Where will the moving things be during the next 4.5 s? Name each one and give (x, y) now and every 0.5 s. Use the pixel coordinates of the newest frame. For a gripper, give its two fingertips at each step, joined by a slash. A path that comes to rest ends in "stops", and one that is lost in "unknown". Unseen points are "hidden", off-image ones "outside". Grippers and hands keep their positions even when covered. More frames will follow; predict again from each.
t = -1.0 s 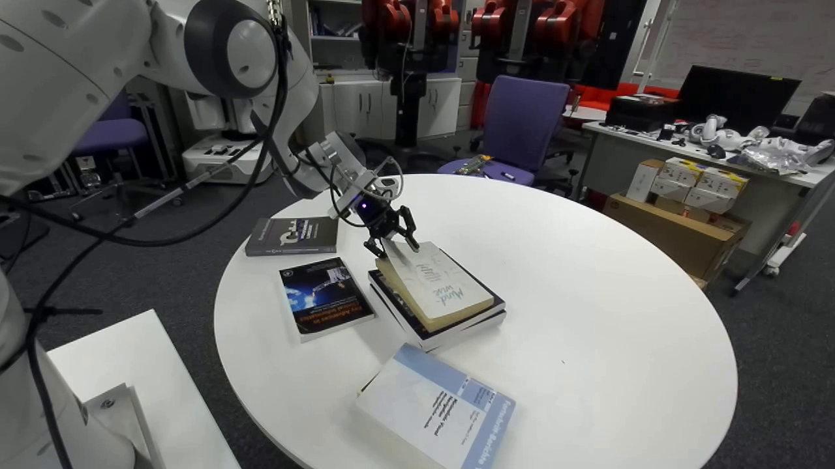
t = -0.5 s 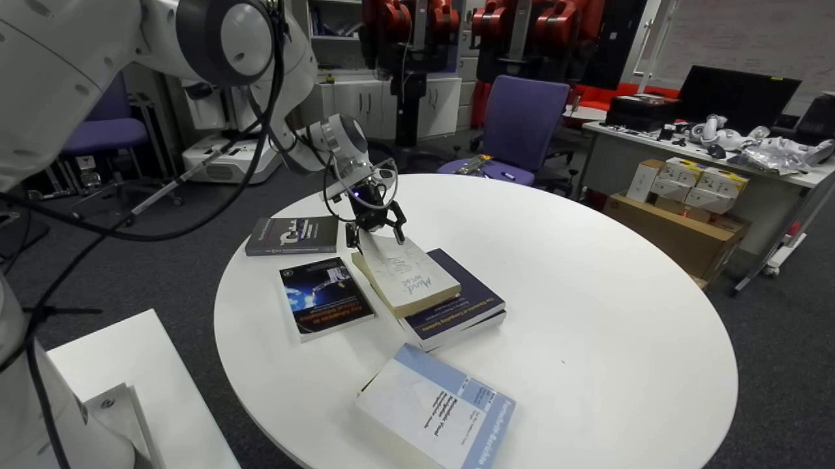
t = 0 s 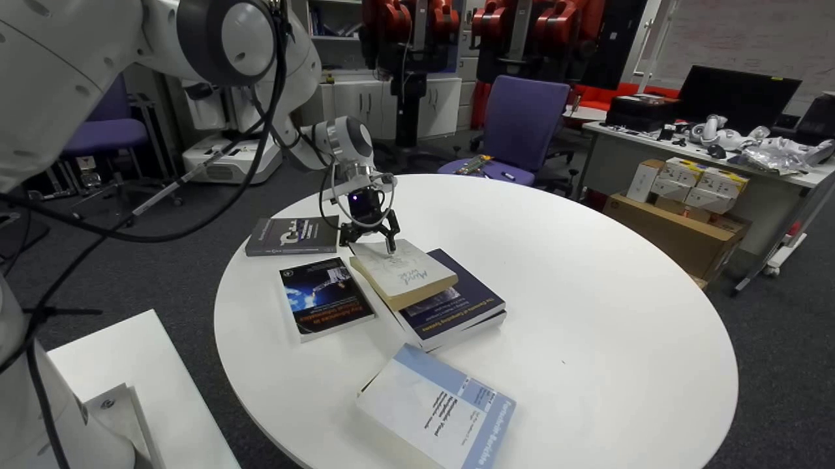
cream paperback book: (402, 274) (402, 274) (402, 274) (415, 279) (431, 285) (433, 286) stops
gripper: (392, 254)/(361, 262) (389, 256)/(372, 260) (387, 256)/(384, 256) (399, 259)/(398, 259) (414, 261)/(412, 262) (423, 262)/(416, 267) (440, 248)/(416, 267) (427, 232)/(396, 247) (412, 161)/(381, 170) (400, 113)/(371, 110)

